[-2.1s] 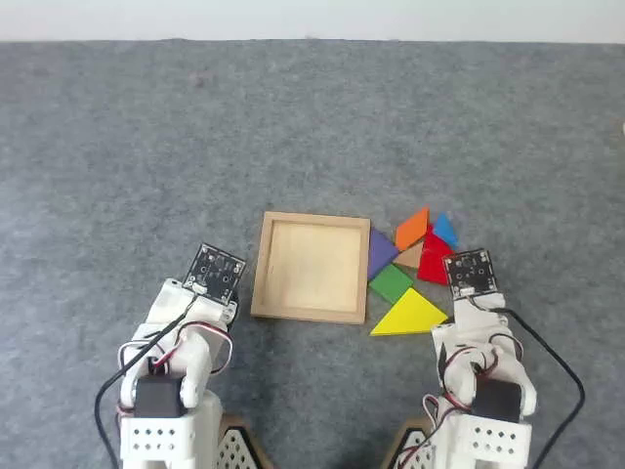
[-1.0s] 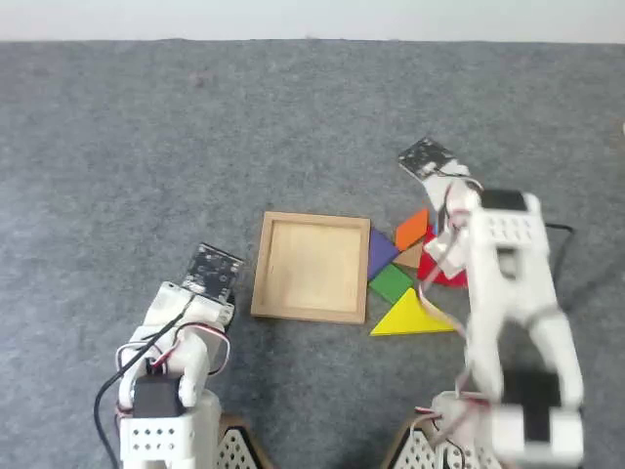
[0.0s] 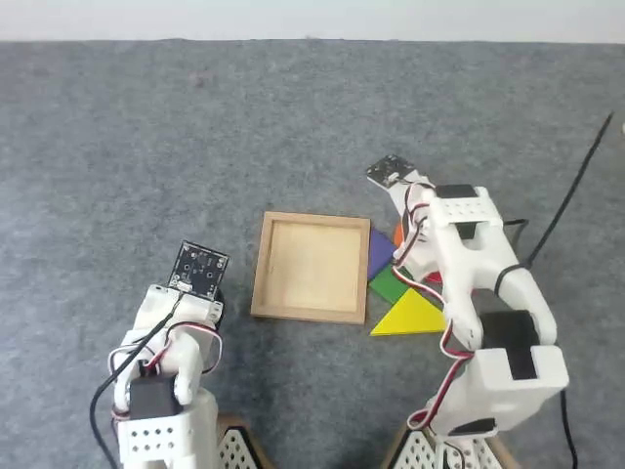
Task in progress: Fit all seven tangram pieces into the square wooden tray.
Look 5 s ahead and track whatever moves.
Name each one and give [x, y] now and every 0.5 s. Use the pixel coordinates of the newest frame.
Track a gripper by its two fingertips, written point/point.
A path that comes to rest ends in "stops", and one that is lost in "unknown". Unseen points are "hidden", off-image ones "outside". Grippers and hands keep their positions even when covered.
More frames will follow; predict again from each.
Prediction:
large red triangle: [438, 263] [444, 269] [447, 267] [450, 266] [440, 257] [426, 242] hidden [315, 239] stops
right gripper: [441, 270]/[422, 244] [442, 276]/[421, 249] [448, 276]/[431, 249] [452, 276]/[438, 249] [444, 266]/[431, 242] [393, 248]/[376, 230] [333, 241]/[308, 232] [326, 242]/[299, 235] [327, 242]/[298, 235] [328, 242]/[297, 235] [373, 217]/[348, 199]

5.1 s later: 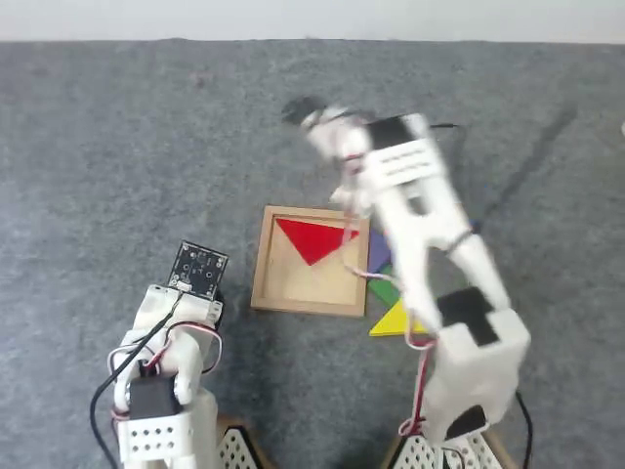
large yellow triangle: [411, 317] [411, 317] [411, 317] [426, 323] [440, 330] [455, 337] hidden hidden hidden [495, 296] [495, 296]
green square: [390, 284] [390, 284] hidden hidden hidden [383, 297] stops
right gripper: [384, 211]/[361, 191] [423, 283]/[402, 261] [433, 317]/[400, 313] [444, 318]/[412, 311] [455, 319]/[424, 310] [466, 320]/[436, 309] [477, 329]/[446, 317] [487, 337]/[457, 325] [500, 326]/[475, 306] [514, 315]/[492, 287] [514, 314]/[489, 288]

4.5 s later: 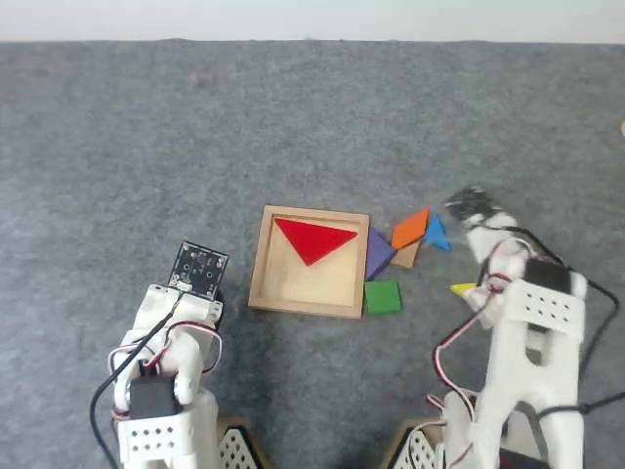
large yellow triangle: [495, 296] [495, 296] [495, 295] [494, 294] [493, 294] [493, 294] [493, 296] [504, 303] [518, 312] [520, 312] [522, 317]
right gripper: [514, 315]/[492, 287] [514, 314]/[489, 288] [513, 312]/[486, 288] [508, 310]/[479, 289] [502, 310]/[472, 291] [507, 311]/[478, 292] [508, 311]/[480, 295] [512, 311]/[488, 292] [517, 311]/[497, 287] [522, 311]/[504, 285] [525, 321]/[512, 293]

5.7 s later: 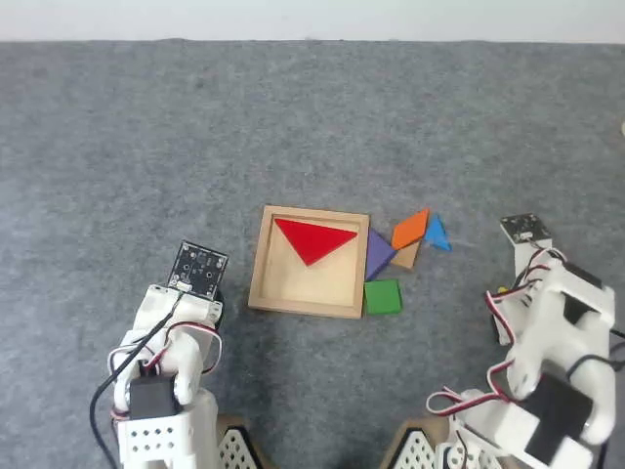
large yellow triangle: [524, 324] [520, 321] [503, 303] [474, 280] [449, 285] [430, 288] stops
right gripper: [530, 336]/[523, 305] [531, 330]/[525, 302] [518, 315]/[512, 289] [485, 298]/[477, 273] [453, 297]/[441, 272] [431, 294]/[417, 269] [444, 287]/[433, 259] [437, 281]/[427, 249] [437, 283]/[429, 251] [432, 288]/[423, 256] [430, 287]/[419, 257]

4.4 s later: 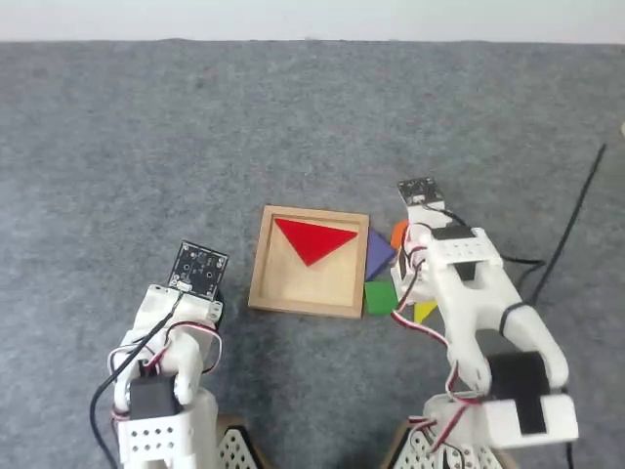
square wooden tray: [310, 262] [310, 262] [310, 262] [310, 262] [310, 262] [310, 262] [310, 262] [302, 262] [292, 261] [282, 261] [280, 261]
large red triangle: [313, 238] [313, 238] [313, 238] [313, 238] [313, 238] [313, 238] [313, 238] [306, 238] [297, 238] [288, 238] [286, 238]
large yellow triangle: [432, 288] [433, 288] [429, 288] [421, 283] [400, 266] [400, 266] [400, 266] hidden hidden hidden hidden
green square: [383, 297] [383, 297] [382, 298] [381, 299] [381, 299] [381, 299] [381, 299] [374, 302] [366, 307] [358, 311] [356, 312]
purple triangle: [378, 253] [378, 253] [377, 253] [377, 253] [378, 254] [378, 254] [378, 254] [370, 257] [360, 261] [350, 265] [348, 266]
small tan triangle: hidden hidden hidden hidden [314, 283] [314, 283] [314, 283] [306, 283] [295, 283] [284, 283] [282, 283]
right gripper: [433, 288]/[424, 256] [430, 288]/[419, 257] [430, 284]/[421, 255] [430, 276]/[423, 250] [432, 256]/[425, 235] [453, 263]/[447, 238] [450, 267]/[442, 241] [429, 261]/[419, 236] [405, 254]/[394, 228] [382, 246]/[369, 221] [372, 232]/[364, 206]

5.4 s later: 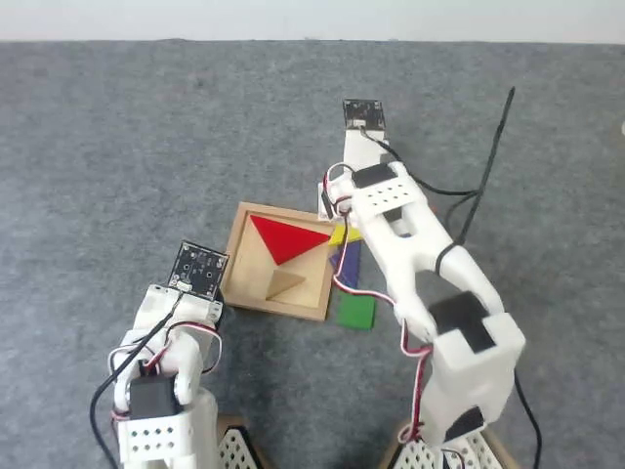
large yellow triangle: [369, 227] [378, 234] [381, 237] [383, 241] [385, 243] [387, 236] [349, 240] [281, 261] [266, 255] [270, 250] [274, 245]
left gripper: [195, 305]/[205, 308] [195, 305]/[205, 308] [195, 305]/[205, 308] [195, 305]/[205, 308] [195, 305]/[205, 308] [195, 305]/[205, 308] [166, 310]/[175, 311] [120, 319]/[130, 317] stops
right gripper: [366, 220]/[364, 192] [371, 231]/[370, 200] [374, 237]/[373, 208] [377, 243]/[376, 215] [379, 249]/[378, 223] [383, 245]/[379, 222] [351, 247]/[341, 229] [292, 261]/[271, 256] [279, 249]/[257, 256] [277, 239]/[251, 247] [274, 230]/[246, 238]

